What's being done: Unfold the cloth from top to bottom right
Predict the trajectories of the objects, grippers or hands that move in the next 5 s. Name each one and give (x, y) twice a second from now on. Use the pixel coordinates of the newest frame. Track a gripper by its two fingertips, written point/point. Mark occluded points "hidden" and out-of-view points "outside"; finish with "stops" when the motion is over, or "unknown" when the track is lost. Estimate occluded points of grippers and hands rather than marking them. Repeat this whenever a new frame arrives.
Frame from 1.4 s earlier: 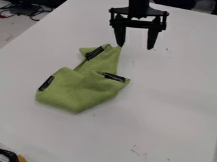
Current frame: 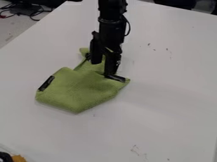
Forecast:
green cloth: (83, 80) (83, 80) (83, 80) (84, 81) (84, 83) (91, 89) (100, 97) (101, 103) (100, 103) (99, 101) (99, 101)
black robot gripper: (95, 64)/(109, 75) (92, 70)/(105, 82) (91, 73)/(101, 84) (94, 78)/(99, 85) (98, 85)/(101, 89) (104, 102)/(108, 107) (109, 128)/(113, 134) (106, 143)/(112, 150) (99, 139)/(114, 157) (95, 125)/(117, 151) (100, 109)/(122, 135)

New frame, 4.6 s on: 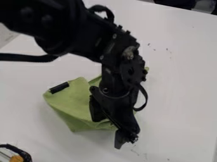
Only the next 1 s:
black robot gripper: (95, 122)/(118, 149) (101, 106)/(123, 132) (103, 90)/(122, 111)

